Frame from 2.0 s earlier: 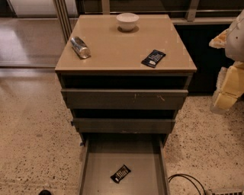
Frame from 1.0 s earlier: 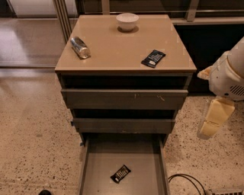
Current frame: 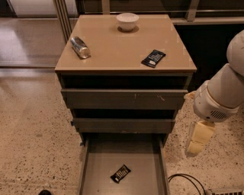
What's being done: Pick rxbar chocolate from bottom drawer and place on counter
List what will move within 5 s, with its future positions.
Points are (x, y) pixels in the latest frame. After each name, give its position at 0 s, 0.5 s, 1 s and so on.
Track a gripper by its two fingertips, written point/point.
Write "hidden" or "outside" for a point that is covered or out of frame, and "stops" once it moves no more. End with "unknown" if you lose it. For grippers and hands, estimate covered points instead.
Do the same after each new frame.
robot gripper: (184, 97)/(190, 155) (172, 108)/(178, 161) (163, 116)/(170, 166) (157, 122)/(165, 171) (151, 132)/(159, 177) (148, 137)/(154, 180) (148, 142)/(151, 182) (147, 142)/(150, 183) (144, 143)/(148, 184) (137, 149)/(142, 188) (135, 153)/(139, 190)

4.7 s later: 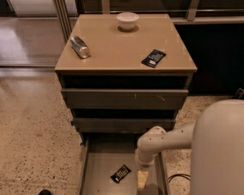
robot gripper: (136, 151)/(140, 189) (135, 153)/(139, 191) (133, 154)/(138, 192) (129, 155)/(135, 193) (120, 158)/(128, 193) (115, 162)/(124, 193) (115, 163)/(123, 193) (115, 161)/(123, 193) (111, 160)/(120, 193) (106, 167)/(117, 193) (109, 164)/(118, 193)

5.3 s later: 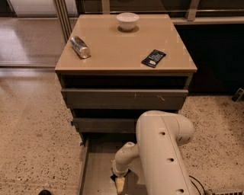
black rxbar chocolate bar: (120, 174) (120, 174) (120, 174) (120, 174) (120, 174) (120, 174) (120, 174) (121, 175) (123, 181) (124, 178) (127, 170)
robot gripper: (111, 161)/(120, 193) (112, 160)/(120, 193) (112, 157)/(119, 188) (113, 159)/(121, 190) (114, 166)/(121, 193) (114, 167)/(120, 193) (113, 172)/(117, 189) (114, 177)/(116, 185) (115, 181)/(116, 185) (116, 177)/(118, 182) (117, 169)/(119, 174)

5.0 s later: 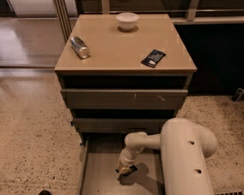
black rxbar chocolate bar: (127, 170) (128, 160) (130, 151) (130, 146) (129, 146) (127, 142) (125, 131) (125, 114) (128, 92) (121, 65) (119, 58)
robot gripper: (117, 169)/(119, 174) (119, 158)/(122, 163) (120, 150)/(123, 155) (121, 145)/(123, 150) (120, 145)/(123, 150) (119, 141)/(122, 147) (116, 131)/(119, 136) (115, 113)/(118, 118) (117, 90)/(120, 95) (110, 62)/(113, 68) (108, 53)/(111, 59)

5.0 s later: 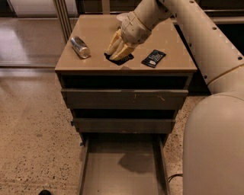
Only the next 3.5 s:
black rxbar chocolate bar: (119, 58) (117, 54) (117, 51) (118, 54) (120, 57) (120, 58) (120, 58) (118, 59)
robot gripper: (108, 53)/(111, 59) (105, 51)/(109, 56) (105, 48)/(108, 53) (106, 50)/(109, 55) (108, 54)/(111, 58) (108, 55)/(111, 60) (108, 55)/(111, 60) (107, 43)/(118, 70)

